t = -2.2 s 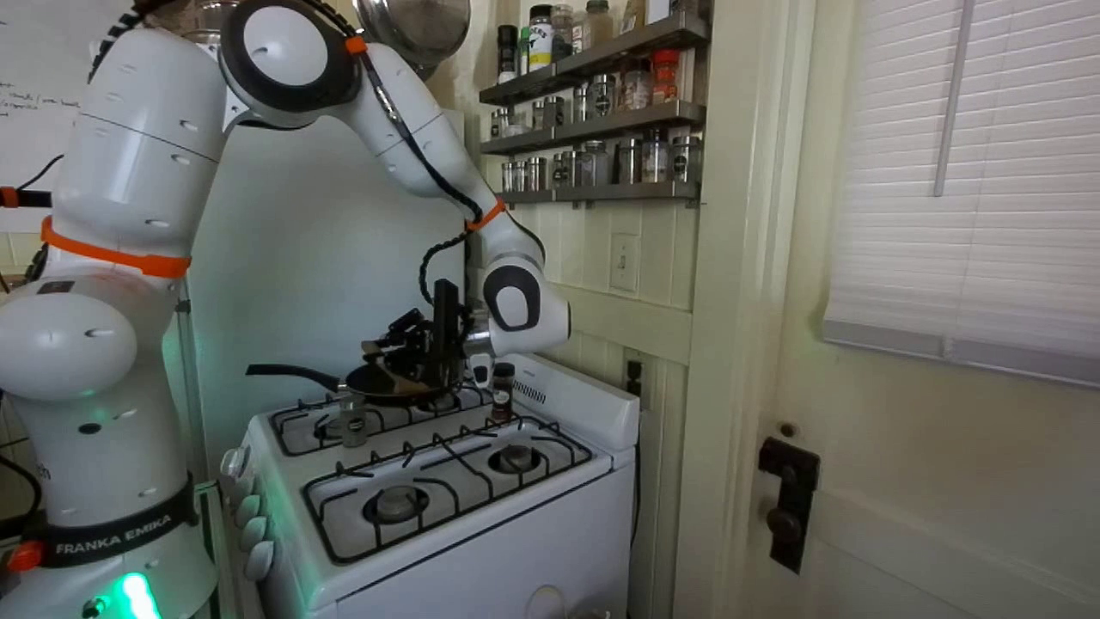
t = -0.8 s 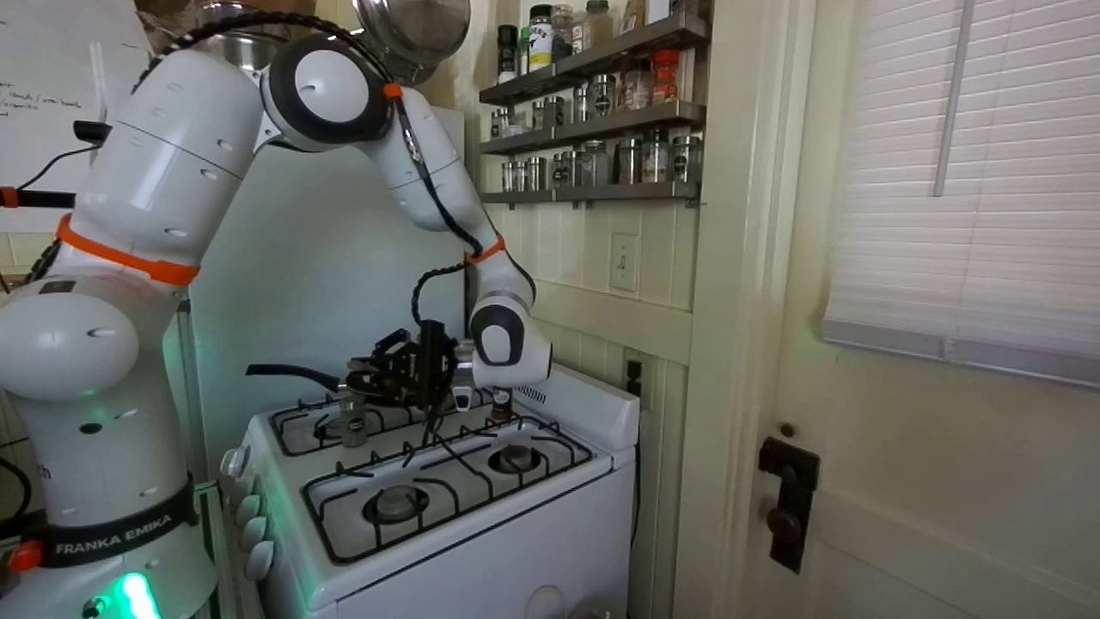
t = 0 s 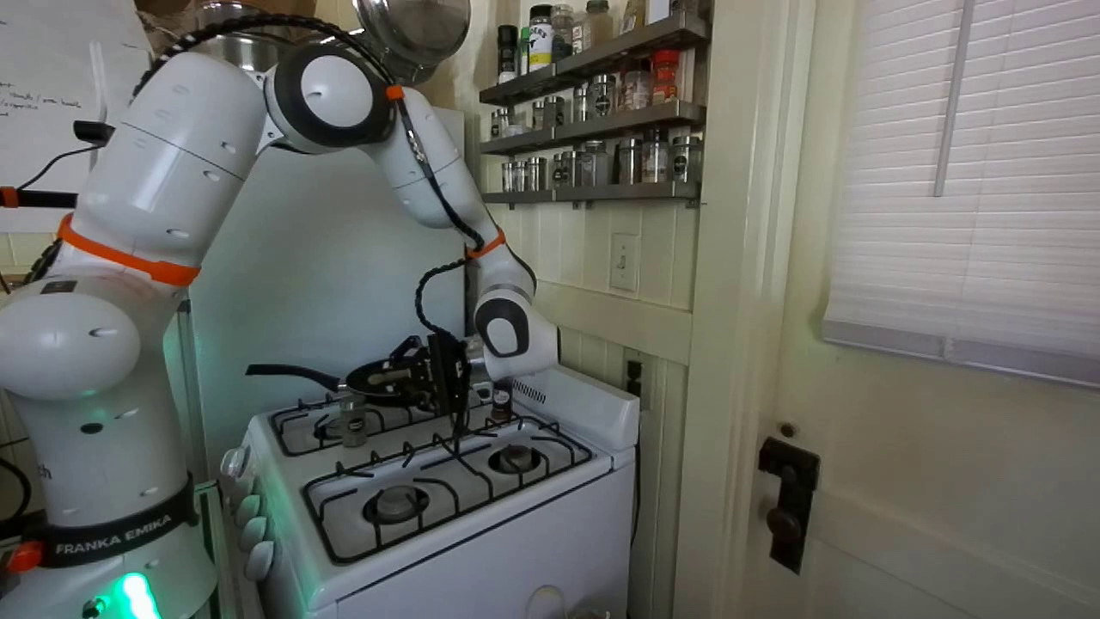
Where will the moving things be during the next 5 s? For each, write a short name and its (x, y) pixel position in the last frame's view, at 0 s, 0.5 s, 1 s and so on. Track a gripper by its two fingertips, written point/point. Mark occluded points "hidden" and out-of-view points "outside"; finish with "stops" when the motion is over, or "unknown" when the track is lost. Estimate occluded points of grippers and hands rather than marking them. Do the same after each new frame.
gripper: (375, 386)/(373, 376) (376, 383)/(374, 373) (365, 388)/(363, 377) (365, 382)/(364, 371) (354, 383)/(351, 372) (362, 383)/(356, 374) (397, 387)/(389, 380) (396, 396)/(388, 390) (391, 396)/(382, 390) (399, 392)/(391, 387) (382, 391)/(374, 384)

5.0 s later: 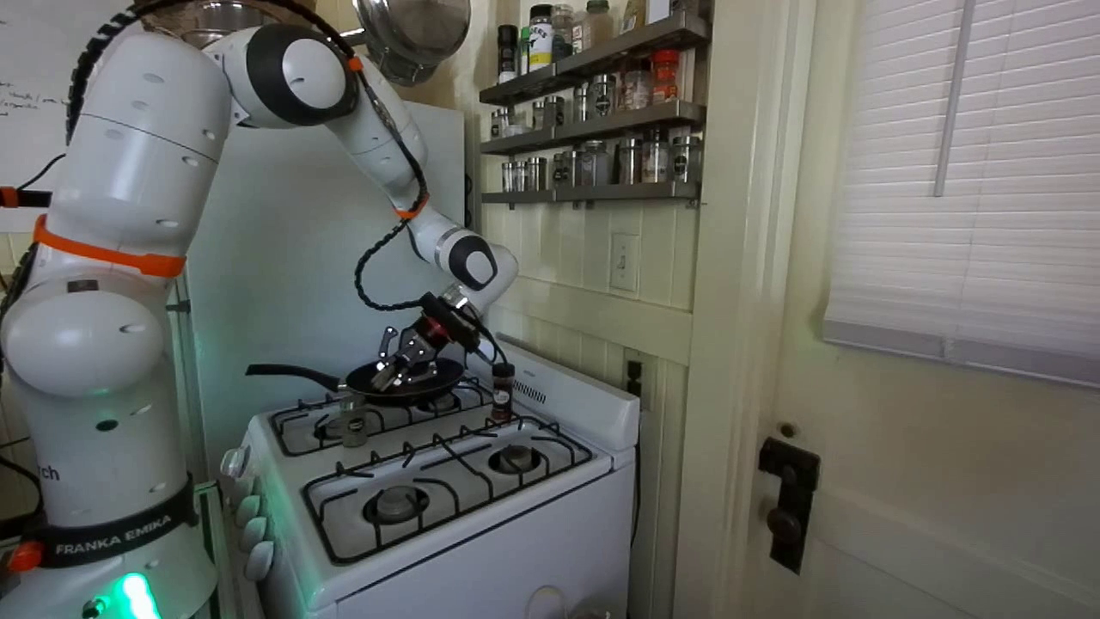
gripper: (382, 391)/(374, 384) (371, 388)/(364, 379) (382, 385)/(376, 376) (366, 384)/(363, 375) (349, 371)/(347, 360) (348, 380)/(348, 369) (370, 384)/(369, 373) (381, 384)/(380, 373) (377, 392)/(377, 381) (380, 393)/(380, 382) (386, 396)/(387, 386)

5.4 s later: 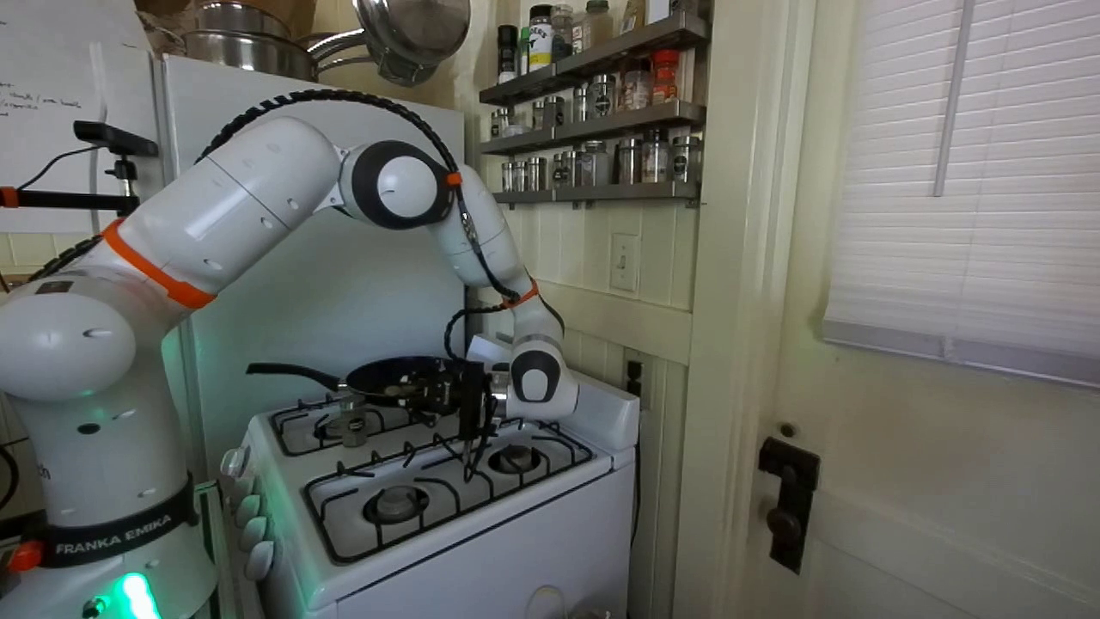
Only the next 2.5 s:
gripper: (387, 397)/(388, 386) (389, 407)/(393, 375) (404, 414)/(404, 370) (417, 408)/(413, 366) (421, 354)/(410, 321) (402, 285)/(389, 265)

